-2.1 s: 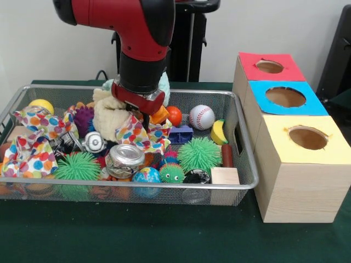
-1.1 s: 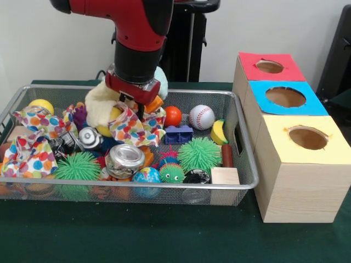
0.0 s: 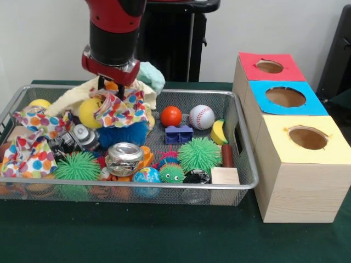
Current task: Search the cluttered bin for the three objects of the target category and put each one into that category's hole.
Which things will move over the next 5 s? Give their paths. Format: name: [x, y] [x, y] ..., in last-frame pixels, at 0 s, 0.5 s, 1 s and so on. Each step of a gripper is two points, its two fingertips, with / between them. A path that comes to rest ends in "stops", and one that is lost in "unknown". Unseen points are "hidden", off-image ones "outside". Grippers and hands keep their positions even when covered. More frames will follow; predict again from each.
crumpled polka-dot paper: [121, 108] [106, 92] [90, 76] [80, 63] [102, 59] [147, 65] [180, 81] [183, 103] [178, 121] stops
long orange toy brick: [114, 99] [99, 96] [90, 113] stops
yellow smiley ball: [93, 113] [97, 117] [153, 138] [173, 140] [174, 140] [173, 140] stops
gripper: [110, 103]/[100, 100] [96, 87]/[86, 83] [69, 69]/[69, 69] [59, 55]/[59, 55] [79, 52]/[79, 52] [133, 62]/[133, 62] [164, 82]/[164, 82] [177, 86]/[158, 83] [167, 82]/[149, 78] [135, 81]/[117, 76] [100, 100]/[82, 94]

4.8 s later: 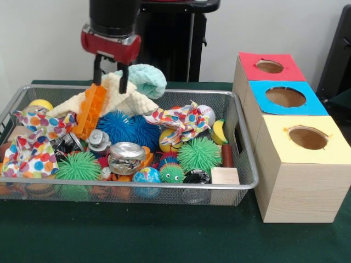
crumpled polka-dot paper: [45, 124] [45, 124] [43, 124] [38, 126] [36, 128] [32, 130] [35, 126] [50, 117] [73, 105] [94, 93] [125, 94]
long orange toy brick: [90, 111] [89, 112] [78, 114] [74, 113] [69, 113] [65, 114] [70, 115] [85, 110] [105, 99] [126, 85] [152, 78]
cream knitted cloth: [111, 99] [111, 99] [110, 99] [107, 99] [105, 99] [104, 100] [106, 99] [111, 99] [117, 97] [123, 95] [125, 91]
mint knitted cloth: [141, 81] [141, 81] [141, 81] [141, 82] [141, 83] [141, 83] [142, 83] [143, 83] [144, 83] [145, 83] [149, 84]
gripper: [111, 93]/[93, 87] [83, 116]/[65, 110] [69, 121]/[51, 114] [64, 117]/[45, 110] [60, 119]/[40, 112] [58, 123]/[39, 116] [62, 121]/[59, 120] [70, 118]/[68, 118] [101, 101]/[99, 100] [120, 88]/[117, 88] [152, 81]/[150, 80]

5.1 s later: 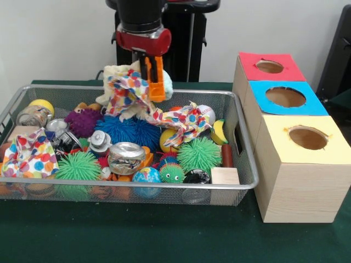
crumpled polka-dot paper: [128, 94] [158, 81] [164, 79] [171, 89] [173, 94] stops
long orange toy brick: [155, 77] [188, 74] [195, 74] [209, 79] [216, 107] [219, 121] [224, 128] stops
cream knitted cloth: [125, 91] [128, 93] [128, 93] [126, 99] stops
gripper: [148, 82]/[146, 81] [180, 78]/[178, 78] [188, 77]/[186, 77] [194, 83]/[192, 83] [216, 89]/[213, 89] [223, 94]/[204, 93] [216, 93]/[196, 91] [185, 77]/[165, 73] [121, 78]/[101, 72] [73, 92]/[55, 86] [79, 122]/[61, 118]

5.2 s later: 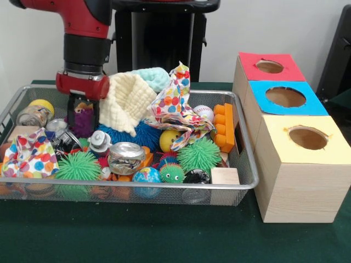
purple spiky ball: [83, 123] [83, 123] [83, 123] [81, 123] [80, 124] stops
crushed gold can: [34, 117] [34, 117] [34, 117] [34, 117] [33, 116] [32, 115] [31, 113] [31, 113] [30, 109] [29, 105] [29, 105]
gripper: [87, 129]/[69, 126] [94, 123]/[77, 119] [93, 118]/[74, 112] [73, 117]/[56, 110] [68, 129]/[51, 121] [63, 141]/[46, 133] [61, 141]/[45, 132] [59, 139]/[43, 129] [52, 135]/[45, 130] [50, 134]/[50, 134] [50, 133]/[50, 133]

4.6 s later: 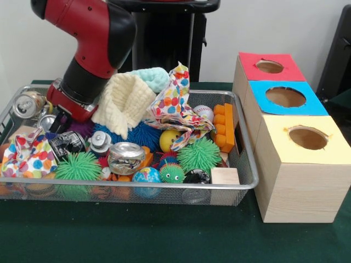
purple spiky ball: [77, 125] [77, 125] [78, 125] [80, 124] [86, 122] [88, 121] [85, 122] [84, 123] stops
crushed gold can: [29, 105] [29, 105] [31, 108] [33, 113] [36, 120] stops
gripper: [50, 133]/[50, 133] [51, 133]/[51, 133] [52, 133]/[52, 133] [59, 131]/[59, 131] [76, 122]/[76, 122] [83, 118]/[83, 118] [79, 125]/[79, 125] [63, 127]/[63, 127] [31, 118]/[31, 118] [40, 131]/[22, 123] [49, 147]/[31, 140]

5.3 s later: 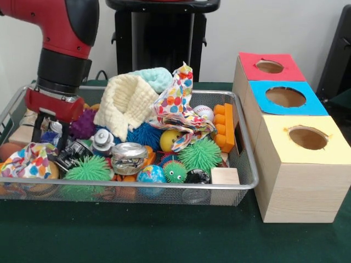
crumpled polka-dot paper: [173, 94] [173, 94] [173, 94] [174, 94] [177, 94] [181, 94] stops
cream knitted cloth: [125, 105] [126, 105] [127, 104] [128, 104] [130, 104] [134, 103] [136, 102] [137, 102] [137, 102] [135, 103] [132, 105]
mint knitted cloth: [151, 83] [151, 83] [151, 83] [151, 83] [154, 83] [158, 83] stops
purple spiky ball: [82, 123] [82, 123] hidden hidden hidden [90, 116] [90, 114] [85, 120] [84, 122] [85, 122] [87, 121]
crushed clear plastic bottle: hidden hidden hidden hidden [88, 134] [94, 126] [101, 121] [106, 119] [108, 117] [109, 105] [108, 89]
crushed black can: [72, 156] [74, 150] [78, 144] [79, 144] [76, 142] [73, 146] stops
gripper: [52, 153]/[33, 146] [58, 159]/[41, 153] [70, 162]/[55, 156] [70, 158]/[57, 152] [73, 146]/[64, 141] [81, 131]/[75, 126] [87, 121]/[82, 117] [91, 122]/[87, 119] [91, 120]/[88, 119] [94, 107]/[91, 105] [93, 86]/[90, 84]

